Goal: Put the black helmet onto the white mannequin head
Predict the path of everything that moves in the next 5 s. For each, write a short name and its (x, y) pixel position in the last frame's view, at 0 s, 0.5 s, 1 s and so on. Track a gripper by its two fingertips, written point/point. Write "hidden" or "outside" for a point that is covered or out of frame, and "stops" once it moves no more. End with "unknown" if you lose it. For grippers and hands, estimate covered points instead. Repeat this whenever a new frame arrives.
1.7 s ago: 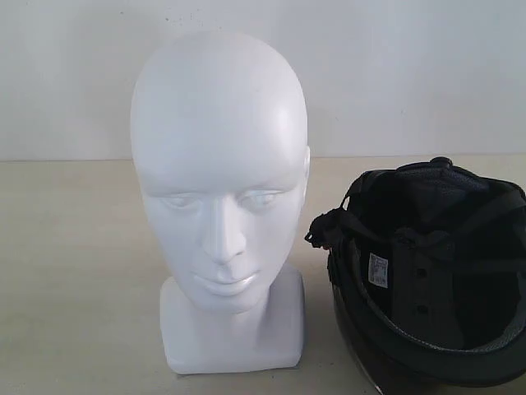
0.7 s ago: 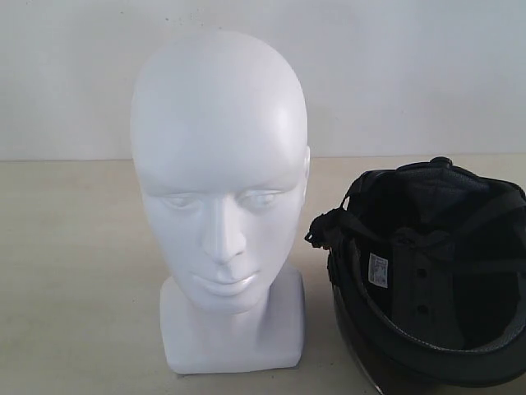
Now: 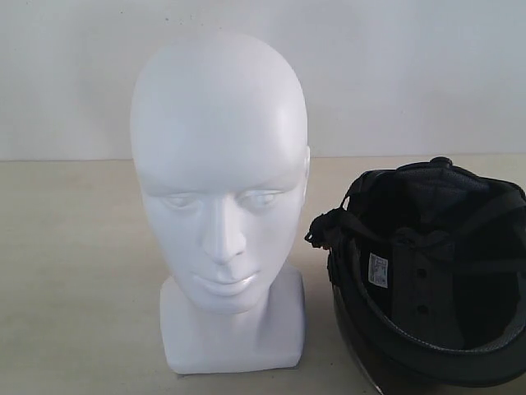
black helmet with tinted visor: (432, 277) (432, 277) (432, 277) (432, 277) (432, 277) (437, 273) (440, 266) (439, 270) (443, 276) (444, 241) (423, 145)
right gripper: outside outside (316, 243)/(362, 226) (316, 259)/(362, 243) (312, 255)/(353, 243) (320, 246)/(347, 237) (321, 243)/(344, 235) (325, 222)/(347, 216) (350, 184)/(370, 182) (406, 124)/(422, 117) (448, 26)/(466, 24)

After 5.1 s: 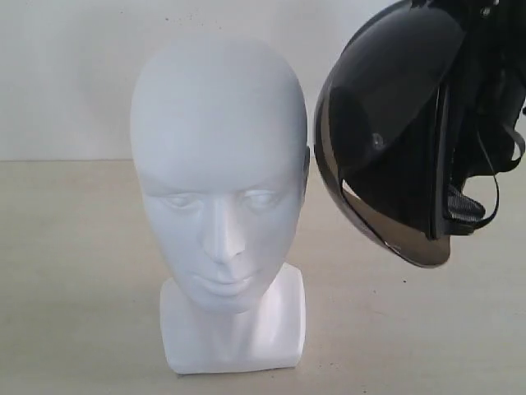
black helmet with tinted visor: (417, 123) (407, 53) (415, 34) (423, 16) (426, 4) (411, 4) (391, 4) (372, 4) (351, 4) (334, 4) (293, 4)

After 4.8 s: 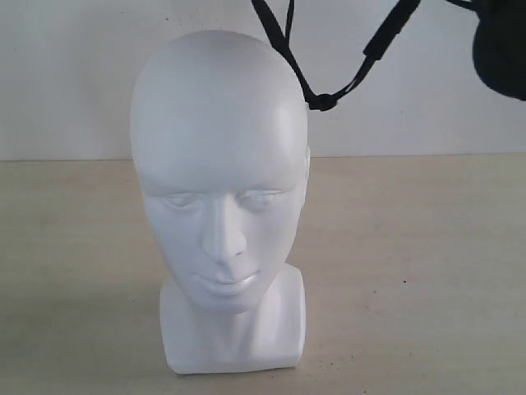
black helmet with tinted visor: (308, 4) (263, 3) (238, 2) (337, 3) (432, 4) (463, 4) (475, 4) (461, 4) (363, 4) (254, 4) (219, 2)

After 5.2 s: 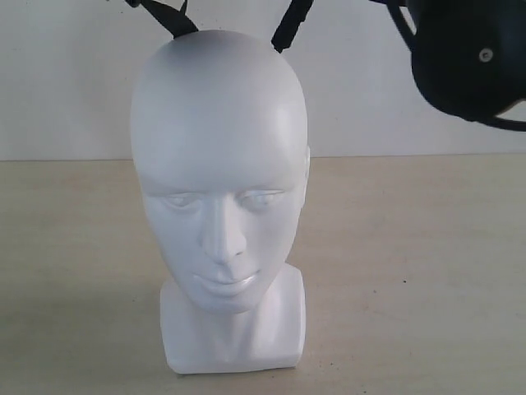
black helmet with tinted visor: (210, 2) (180, 3) (150, 4) (141, 4) (143, 7) (162, 16) (185, 29) (202, 52) (210, 74) (212, 83) (210, 99)
right gripper: outside outside outside outside outside outside outside (352, 1)/(349, 41) (358, 24)/(352, 77) (359, 37)/(353, 90) (352, 53)/(348, 107)

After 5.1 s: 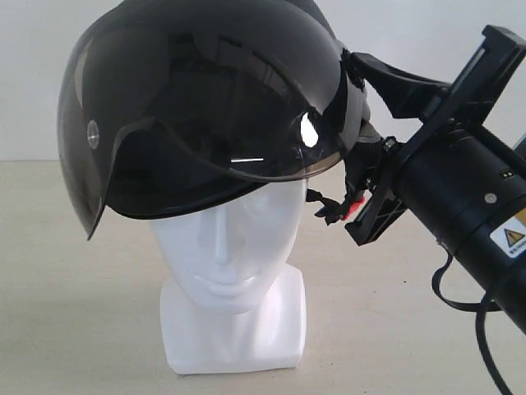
black helmet with tinted visor: (210, 102) (210, 114) (208, 115) (213, 120) stops
right gripper: (351, 56)/(347, 111) (358, 95)/(349, 148) (355, 107)/(352, 160) (360, 202)/(374, 258) (379, 252)/(368, 291) (367, 242)/(359, 268) (347, 217)/(349, 231) (370, 200)/(373, 213) (423, 188)/(421, 209) (476, 175)/(468, 204) (494, 179)/(483, 214)

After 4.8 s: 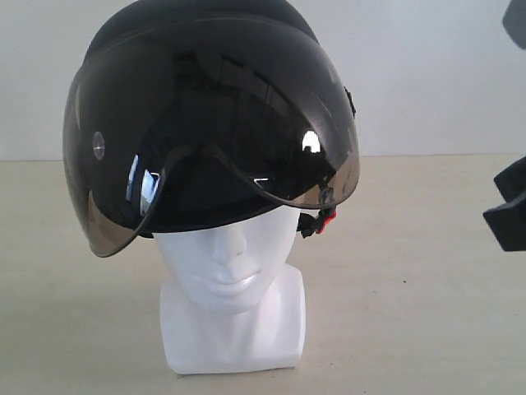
black helmet with tinted visor: (211, 119) (211, 119) (211, 119) (211, 119) (211, 119) (211, 119) (211, 119) (211, 120) (210, 122) (209, 123) (204, 129)
right gripper: (494, 179)/(483, 214) outside outside outside (496, 33)/(497, 51) (460, 25)/(462, 40) (393, 10)/(395, 18) (344, 4)/(345, 10) (329, 15)/(331, 29) (315, 26)/(317, 47) (313, 63)/(315, 87)
left gripper: outside outside outside outside outside outside outside (59, 21)/(59, 40) (66, 34)/(67, 56) (73, 48)/(75, 71) (79, 57)/(80, 81)

